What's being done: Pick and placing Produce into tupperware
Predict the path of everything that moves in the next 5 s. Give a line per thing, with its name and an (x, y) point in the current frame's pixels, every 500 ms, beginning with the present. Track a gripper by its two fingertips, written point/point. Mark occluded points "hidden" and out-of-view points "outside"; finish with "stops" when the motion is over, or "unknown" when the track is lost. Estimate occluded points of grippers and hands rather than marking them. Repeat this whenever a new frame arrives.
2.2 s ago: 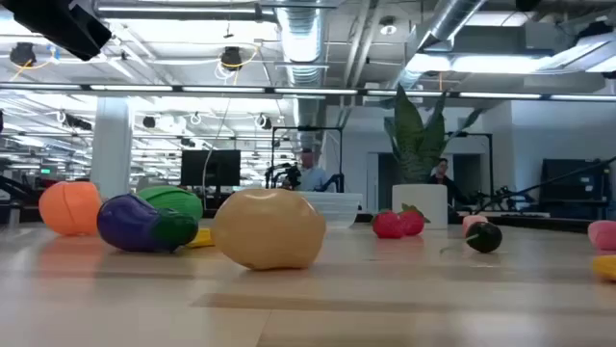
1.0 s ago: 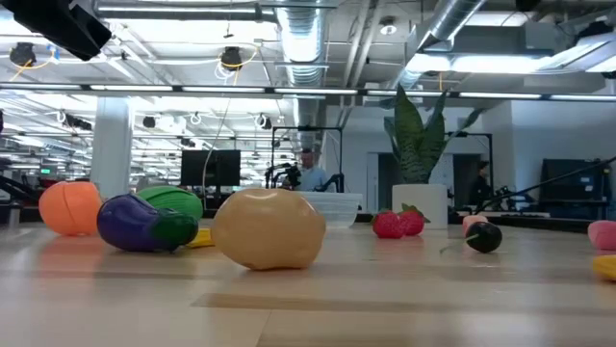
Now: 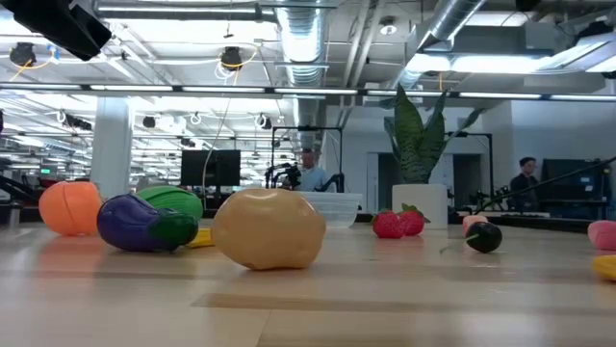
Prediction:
robot's left gripper: (96, 54)/(96, 54) (96, 54)/(96, 54) (104, 54)/(104, 54) outside outside (229, 17)/(229, 17) (227, 47)/(227, 47) (230, 44)/(230, 44) (235, 44)/(235, 44) (232, 45)/(232, 45) (200, 55)/(200, 55)
robot's right gripper: outside outside outside outside outside outside outside outside (418, 4)/(418, 4) (417, 16)/(417, 16) (432, 47)/(432, 47)

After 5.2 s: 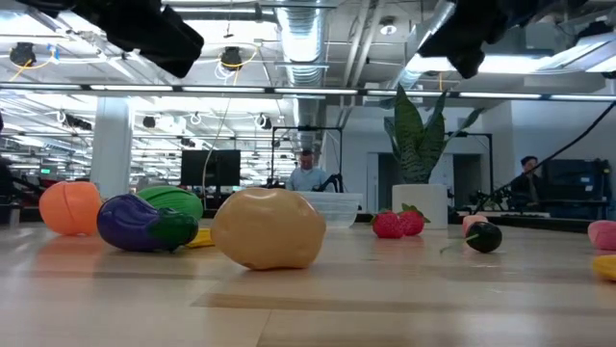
robot's left gripper: (198, 54)/(198, 54) (204, 57)/(204, 57) (194, 75)/(194, 75) (140, 132)/(140, 132) (145, 107)/(145, 107) (208, 56)/(208, 56) (198, 77)/(198, 77) (194, 89)/(194, 89) (194, 91)/(194, 91) (194, 92)/(194, 92) (191, 96)/(191, 96)
robot's right gripper: (419, 54)/(419, 54) (401, 102)/(401, 102) (447, 91)/(447, 91) (478, 101)/(478, 101) (462, 84)/(462, 84) (462, 101)/(460, 103) (489, 121)/(478, 132) (492, 147)/(491, 155) (500, 194)/(502, 193) (488, 213)/(491, 206) (508, 205)/(514, 203)

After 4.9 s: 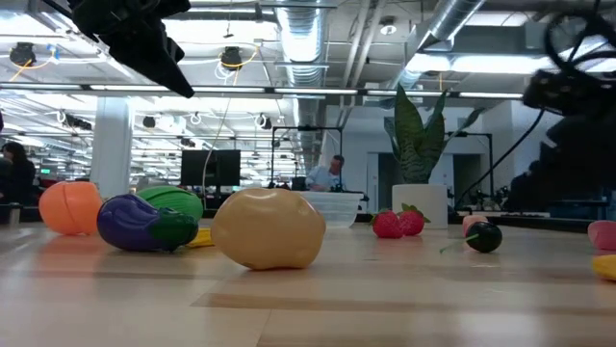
small pink toy fruit: (475, 227) (475, 227) (475, 227) (475, 227) (475, 227) (464, 216) (424, 183) (363, 138) (315, 127) (294, 154) (291, 160)
robot's right gripper: (505, 209)/(510, 205) (499, 205)/(504, 203) (482, 216)/(488, 213) (479, 228)/(485, 226) (469, 231)/(474, 229) (466, 227)/(469, 227) (424, 188)/(426, 188) (350, 134)/(353, 135) (310, 123)/(314, 125) (288, 156)/(292, 156) (287, 160)/(292, 159)

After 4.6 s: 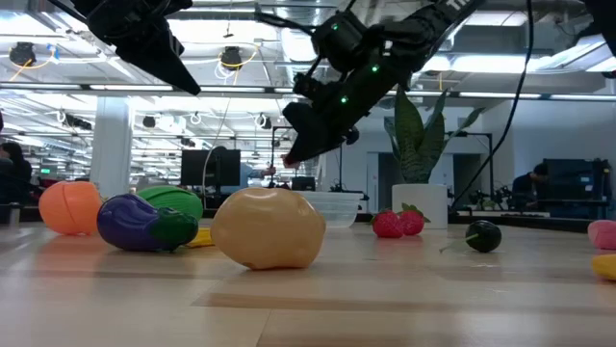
robot's left gripper: (198, 93)/(198, 93) (198, 93)/(198, 93) (199, 93)/(199, 93) (184, 96)/(184, 96) (132, 115)/(132, 115) (104, 112)/(103, 111) (102, 138)/(93, 130) (92, 159)/(77, 154) (104, 155)/(87, 151) (93, 177)/(70, 178) (96, 192)/(73, 190)
robot's right gripper: (288, 160)/(292, 160) (287, 159)/(292, 159) (283, 160)/(295, 159) (276, 154)/(283, 156) (329, 98)/(320, 108) (513, 65)/(468, 93) outside/(611, 163) outside outside outside outside/(609, 60)

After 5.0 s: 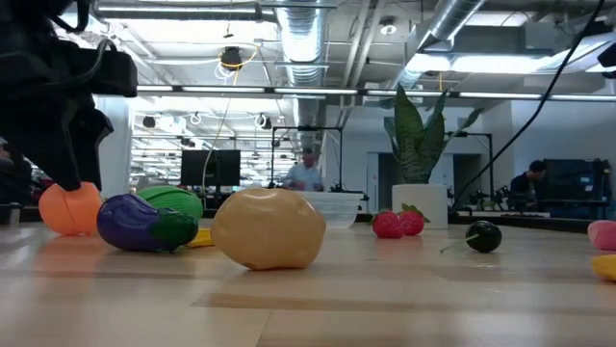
orange toy fruit: (71, 208) (70, 208) (70, 208) (71, 208) (71, 208) (71, 208) (72, 208) (74, 208) (82, 206) (92, 204) (137, 165)
robot's left gripper: (96, 192)/(73, 190) (94, 202)/(71, 199) (101, 199)/(75, 197) (95, 219)/(63, 225) (95, 228)/(64, 235) (100, 220)/(72, 225) (98, 220)/(75, 225) (99, 220)/(78, 224) (105, 218)/(83, 222) (120, 214)/(101, 216) (156, 182)/(139, 183)
robot's right gripper: outside/(609, 60) outside/(609, 60) outside/(609, 60) outside/(606, 57) outside/(606, 57) outside/(607, 58) outside/(607, 58) outside/(607, 58) outside/(609, 67) outside/(610, 73) outside/(610, 73)

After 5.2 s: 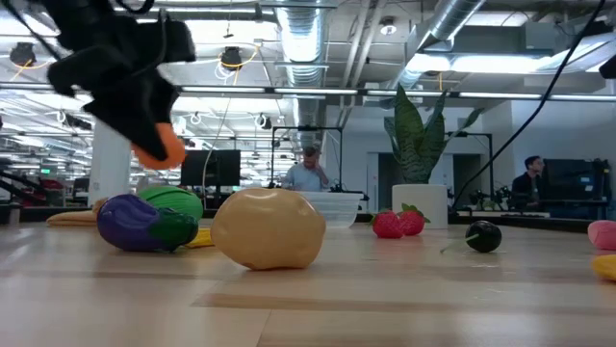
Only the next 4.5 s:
orange toy fruit: (158, 147) (222, 120) (256, 113) (270, 123) (279, 150) (282, 164) (284, 168) (284, 177) (281, 186) hidden
robot's left gripper: (179, 156)/(166, 159) (240, 122)/(236, 129) (271, 115)/(272, 117) (278, 115)/(279, 112) (292, 162)/(294, 160) (289, 170)/(291, 167) (292, 168)/(294, 165) (293, 186)/(296, 185) (289, 191)/(292, 189) (292, 186)/(295, 184)

